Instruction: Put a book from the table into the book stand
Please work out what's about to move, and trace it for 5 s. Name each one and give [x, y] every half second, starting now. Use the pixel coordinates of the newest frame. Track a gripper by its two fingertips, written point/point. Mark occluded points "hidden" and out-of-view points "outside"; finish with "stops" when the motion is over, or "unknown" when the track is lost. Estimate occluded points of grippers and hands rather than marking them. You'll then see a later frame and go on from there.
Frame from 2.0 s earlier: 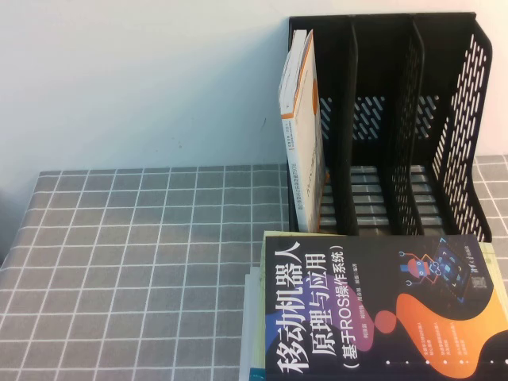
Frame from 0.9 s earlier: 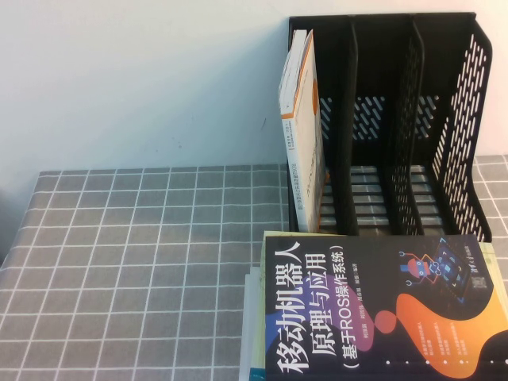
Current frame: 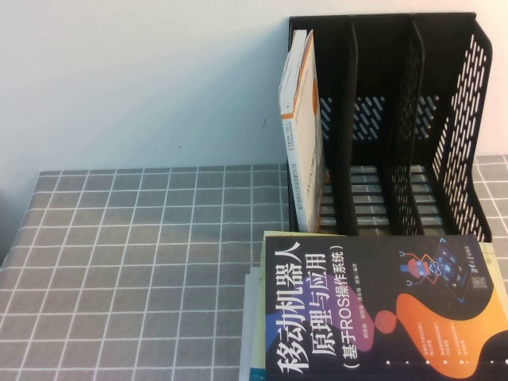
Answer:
dark ROS robotics book: [380, 306] [380, 306] [375, 306] [350, 303] [338, 303] [316, 303] [298, 253] [320, 150] [352, 109] [334, 118] [342, 109]
robot's left gripper: outside [66, 274]/[66, 274] [183, 296]/[183, 296] [200, 311]/[223, 287] [222, 320]/[238, 288] [226, 327]/[239, 301] [233, 280]/[236, 275] [249, 102]/[254, 97] [322, 74]/[331, 71] [298, 63]/[307, 59] [315, 41]/[324, 37]
robot's right gripper: outside outside [498, 317]/[498, 317] [466, 308]/[466, 308] [453, 311]/[453, 311] [425, 317]/[425, 317] [447, 304]/[447, 304] outside outside outside outside

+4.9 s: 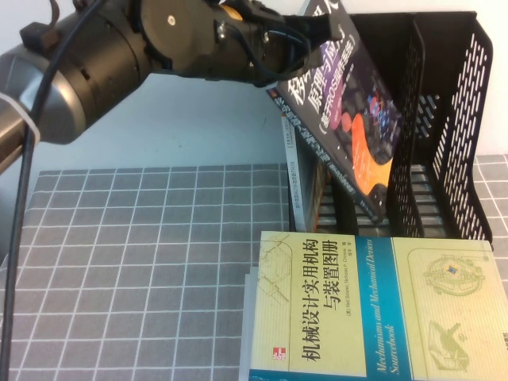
dark ROS robotics book: [341, 108] [346, 116] [351, 123] [354, 125] [351, 109] [360, 120] [365, 131] stops
robot's left gripper: [314, 47]/[323, 43] [317, 30]/[326, 26] [342, 54]/[352, 52] [343, 85]/[352, 83] [334, 64]/[343, 61] [355, 83]/[365, 80] [364, 110]/[374, 108] [373, 120]/[382, 118] [386, 113]/[424, 109] [373, 80]/[390, 81] outside

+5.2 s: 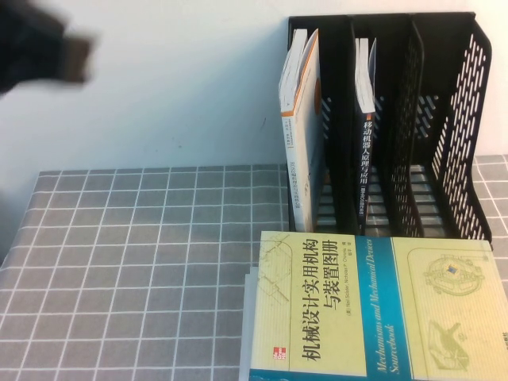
robot's left gripper: [90, 22]/[90, 22] [67, 231]/[67, 231] [77, 280]/[77, 280] [77, 280]/[77, 280] outside outside outside stops

